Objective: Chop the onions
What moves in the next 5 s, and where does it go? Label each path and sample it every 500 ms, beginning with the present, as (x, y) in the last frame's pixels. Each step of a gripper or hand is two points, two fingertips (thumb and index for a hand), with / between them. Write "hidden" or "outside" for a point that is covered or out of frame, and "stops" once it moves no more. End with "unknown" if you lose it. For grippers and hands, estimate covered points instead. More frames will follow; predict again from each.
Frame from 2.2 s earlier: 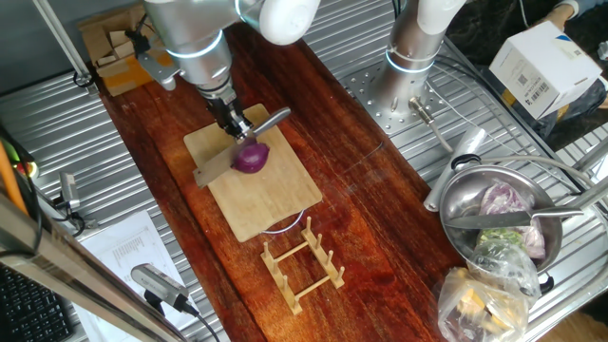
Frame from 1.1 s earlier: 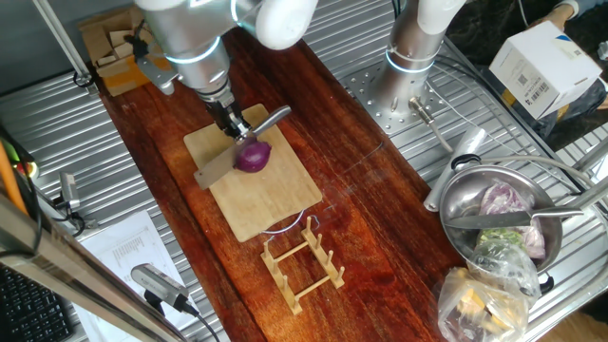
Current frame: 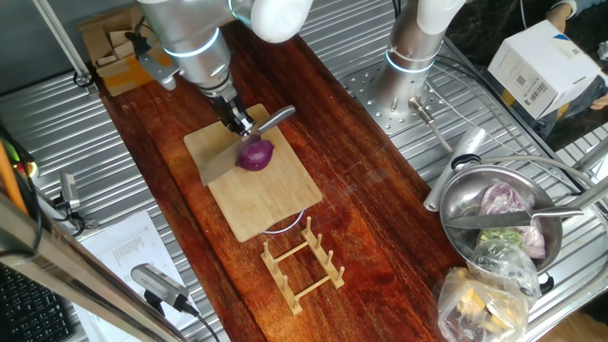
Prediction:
human hand: (546, 22)/(551, 32) (545, 23)/(549, 32) (540, 24)/(546, 31) (529, 27)/(541, 31) (529, 27)/(541, 31) (529, 27)/(541, 31) (529, 27)/(541, 31) (529, 27)/(541, 31) (529, 27)/(541, 31) (529, 27)/(541, 31) (529, 16)/(530, 26)

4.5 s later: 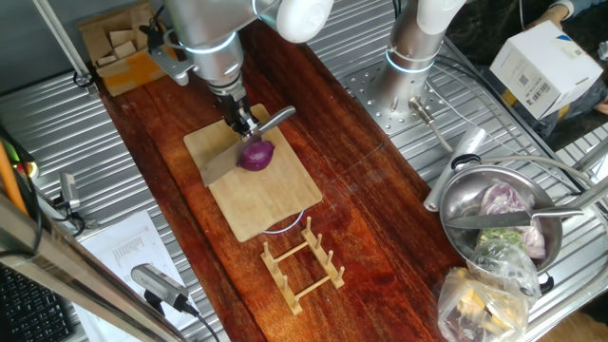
steel cleaver: (244, 148) (243, 148) (241, 148) (239, 148) (243, 148) (245, 147) (246, 147) (249, 144) (252, 142) stops
human hand: (529, 27)/(541, 31) (529, 16)/(530, 26) outside outside outside outside outside outside outside outside outside
gripper: (244, 137)/(244, 137) (244, 137)/(244, 137) (243, 137)/(243, 137) (246, 143)/(244, 141) (246, 144)/(243, 141) (244, 142)/(244, 142) (244, 143)/(244, 143) (247, 143)/(244, 140) (253, 140)/(248, 136) (260, 139)/(254, 134) (260, 136)/(260, 136)

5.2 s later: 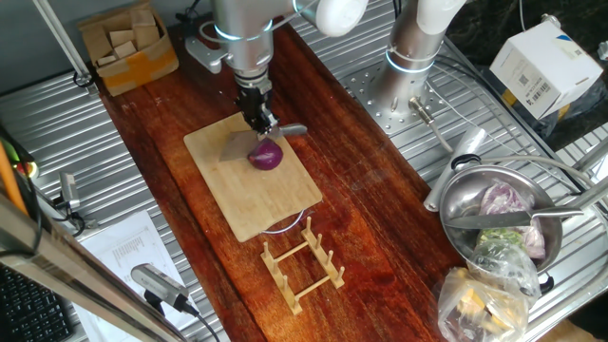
red onion: (265, 154) (257, 155) (248, 156) (244, 160) (242, 165) (245, 161) (245, 159) (243, 162) (246, 161) stops
steel cleaver: (257, 142) (248, 144) (239, 146) (234, 151) (231, 157) (236, 150) (236, 148) (235, 150) (238, 149) stops
gripper: (259, 136)/(259, 136) (255, 137)/(254, 137) (237, 139)/(237, 139) (230, 147)/(229, 146) (228, 151)/(227, 151) (230, 145)/(230, 145) (240, 138)/(240, 138) (236, 143)/(236, 143) (243, 140)/(243, 140) stops

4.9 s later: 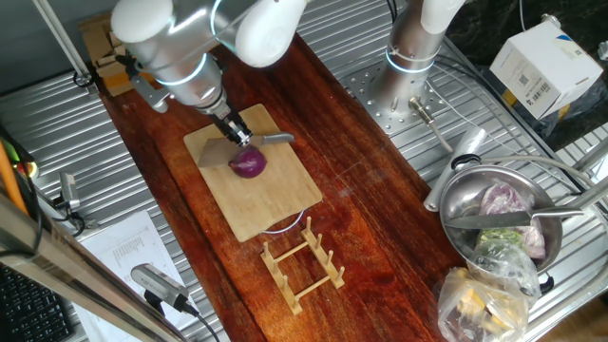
human hand: outside outside outside outside outside outside outside (551, 12)/(551, 22) outside outside (569, 17)/(550, 10)
gripper: (244, 142)/(243, 141) (246, 143)/(241, 139) (249, 137)/(244, 132) (254, 135)/(248, 131) (256, 132)/(250, 128) (256, 131)/(251, 126) (254, 131)/(249, 126) stops

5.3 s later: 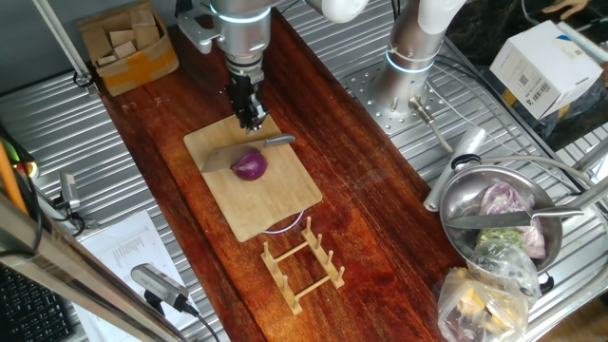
human hand: (561, 18)/(542, 10) (561, 19)/(542, 12) (561, 20)/(542, 13) outside outside outside (584, 50)/(587, 59) (582, 48)/(585, 57) (578, 45)/(582, 55) (574, 41)/(578, 51) (568, 37)/(574, 47)

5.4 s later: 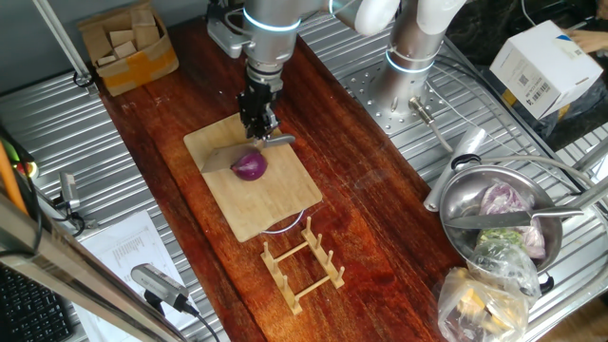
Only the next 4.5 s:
human hand: (564, 33)/(570, 44) (564, 33)/(570, 44) (564, 33)/(570, 44) (564, 33)/(570, 44) (564, 34)/(570, 44) (564, 31)/(566, 38) (565, 24)/(557, 25) (565, 16)/(548, 11) (562, 14)/(548, 10) (559, 11)/(547, 10)
gripper: (255, 143)/(250, 138) (256, 146)/(251, 141) (258, 146)/(253, 141) (257, 147)/(252, 142) (258, 147)/(253, 142) (258, 147)/(253, 142) (257, 150)/(252, 145) (257, 149)/(252, 144) (255, 148)/(254, 147) (250, 150)/(250, 150)

